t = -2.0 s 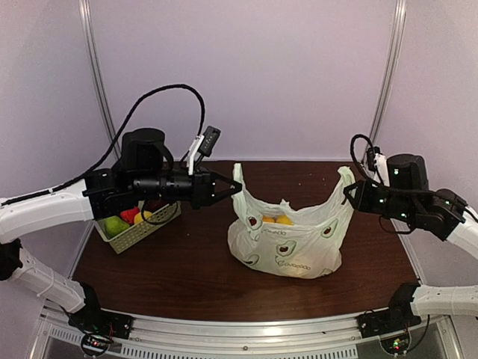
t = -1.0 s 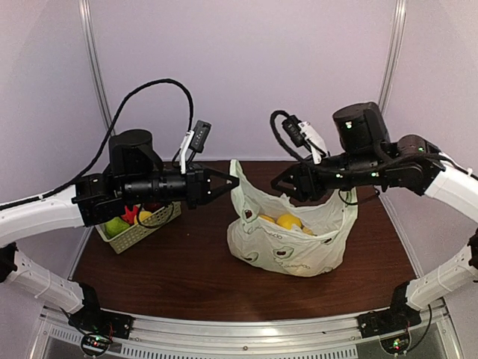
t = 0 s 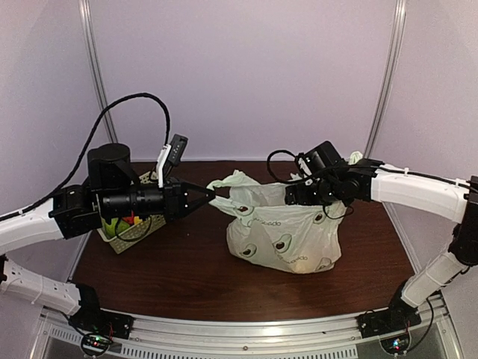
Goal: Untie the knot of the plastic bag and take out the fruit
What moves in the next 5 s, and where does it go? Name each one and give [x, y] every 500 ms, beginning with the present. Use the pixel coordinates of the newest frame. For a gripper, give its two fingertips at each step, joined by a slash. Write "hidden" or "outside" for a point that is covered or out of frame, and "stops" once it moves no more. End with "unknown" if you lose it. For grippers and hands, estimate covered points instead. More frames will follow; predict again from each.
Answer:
pale green plastic bag: [284, 226] [281, 226] [278, 237] [279, 247] [283, 248] [287, 242] [291, 236] [281, 212] [275, 206] stops
round yellow fruit: hidden [285, 221] [288, 225] hidden [293, 242] [292, 242] [292, 242] [291, 236] [279, 224] [276, 222] hidden
robot's left gripper: [214, 194]/[214, 194] [212, 197]/[212, 197] [217, 187]/[217, 187] [218, 192]/[218, 192] [215, 199]/[215, 199] [214, 200]/[214, 200] [214, 200]/[214, 200] [220, 161]/[220, 161] [200, 184]/[220, 188] [241, 185]/[266, 202] [271, 186]/[285, 196]
robot's right gripper: [286, 201]/[312, 196] [289, 199]/[315, 193] [279, 268]/[304, 254] [268, 244]/[298, 231] [247, 198]/[282, 185] [263, 214]/[289, 190] [276, 211]/[279, 207] [308, 132]/[308, 132] [301, 171]/[301, 171] [299, 162]/[299, 162] [298, 162]/[298, 162]

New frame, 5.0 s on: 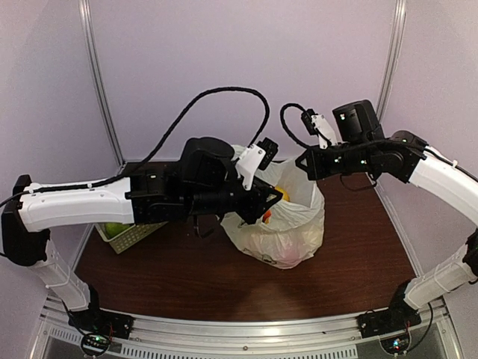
robot's left gripper: [274, 191]/[280, 196] [276, 243]/[276, 243] [281, 279]/[289, 287] [245, 237]/[273, 256] [210, 209]/[239, 210] [224, 219]/[241, 217] [238, 219]/[238, 219] stops
robot's right gripper: [298, 162]/[298, 162] [299, 157]/[299, 157] [297, 165]/[297, 165] [308, 173]/[308, 173] [309, 175]/[309, 175] [308, 174]/[308, 174] [297, 172]/[316, 167] [281, 164]/[297, 158] [256, 198]/[269, 191] [269, 221]/[280, 215] [262, 215]/[278, 207]

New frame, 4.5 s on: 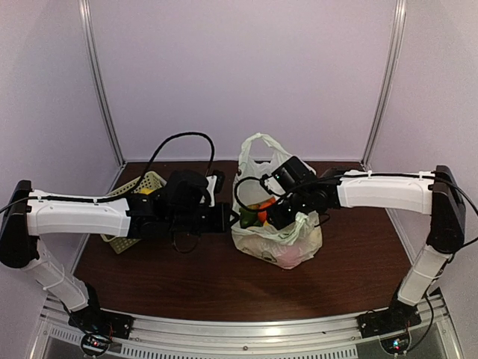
pale green plastic bag: [276, 206] [276, 208] [276, 209] [277, 211] [277, 209] [277, 206] [277, 206] [277, 208] [277, 210] [280, 225] [281, 227]
robot's left gripper: [238, 217]/[238, 217] [238, 217]/[238, 217] [237, 220]/[237, 220] [237, 221]/[237, 221] [234, 221]/[234, 221] [234, 220]/[234, 220] [235, 219]/[235, 219] [236, 219]/[236, 219] [235, 223]/[235, 223] [241, 248]/[241, 248] [241, 254]/[241, 254]
robot's right gripper: [268, 220]/[279, 214] [263, 215]/[278, 207] [263, 221]/[283, 210] [275, 232]/[297, 220] [270, 227]/[293, 214] [262, 218]/[284, 205] [268, 222]/[280, 215] [267, 200]/[275, 196] [266, 209]/[280, 201] [286, 251]/[307, 239] [293, 248]/[315, 238]

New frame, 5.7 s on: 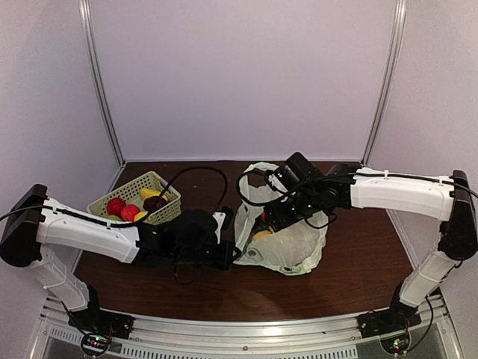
round yellow fruit: hidden hidden hidden hidden [278, 220] [260, 215] [241, 209] [222, 203] [215, 199] [208, 196] [190, 189]
robot's left gripper: [240, 253]/[240, 253] [239, 253]/[239, 253] [239, 253]/[239, 253] [239, 250]/[239, 250] [217, 223]/[237, 224] [224, 219]/[243, 223] [189, 199]/[209, 198] [193, 191]/[197, 200] [214, 204]/[216, 216] [215, 200]/[214, 206] [209, 201]/[213, 204]
robot's right gripper: [267, 220]/[288, 211] [270, 228]/[293, 216] [271, 229]/[290, 219] [269, 218]/[287, 210] [266, 213]/[284, 206] [272, 231]/[284, 224] [235, 205]/[248, 197] [212, 197]/[226, 192] [206, 192]/[216, 188] [208, 191]/[217, 187] [227, 177]/[244, 171]

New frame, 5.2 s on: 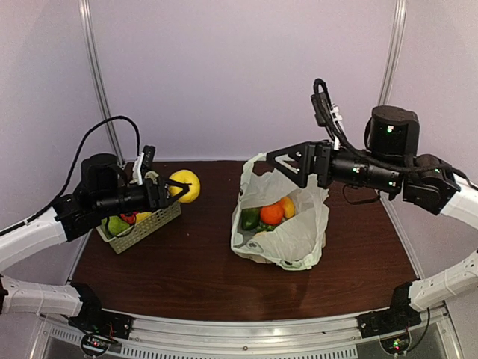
round yellow fruit: [184, 186] [142, 186] [137, 201] [138, 201] [139, 200] hidden hidden hidden hidden hidden hidden
robot's left gripper: [178, 192]/[187, 189] [133, 192]/[148, 186] [126, 201]/[142, 197] [123, 200]/[147, 194] [123, 174]/[146, 166] [194, 217]/[218, 223] [261, 221]/[283, 230] [261, 214]/[278, 218] [268, 218]/[283, 221] [260, 216]/[278, 218] [263, 208]/[285, 210]
robot's right gripper: [267, 157]/[288, 153] [301, 190]/[331, 185] [311, 194]/[342, 192] [311, 198]/[341, 197] [312, 200]/[337, 198] [313, 199]/[321, 198] [315, 205]/[315, 205] [314, 212]/[314, 212] [306, 213]/[306, 213] [298, 215]/[298, 215] [294, 215]/[294, 215]

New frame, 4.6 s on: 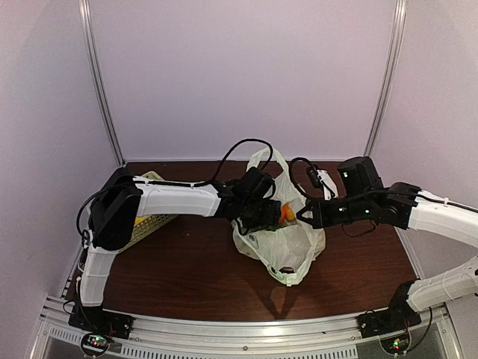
pale green plastic bag: [279, 220] [278, 218] [280, 222] [279, 240] [282, 234] [279, 237] [278, 237] [276, 232] [273, 229] stops
robot's left gripper: [260, 213]/[280, 215] [262, 210]/[284, 212] [262, 232]/[285, 239] [255, 264]/[280, 275] [256, 256]/[285, 265] [260, 243]/[288, 248] [254, 245]/[281, 248] [252, 239]/[280, 241] [250, 239]/[267, 239] [247, 242]/[261, 242] [246, 244]/[260, 243]
robot's right gripper: [297, 216]/[297, 216] [294, 213]/[294, 213] [299, 217]/[299, 217] [308, 229]/[308, 229] [305, 233]/[327, 232] [304, 270]/[311, 270] [327, 286]/[330, 285] [303, 245]/[316, 240] [274, 246]/[294, 238] [268, 250]/[282, 243] [269, 244]/[269, 244]

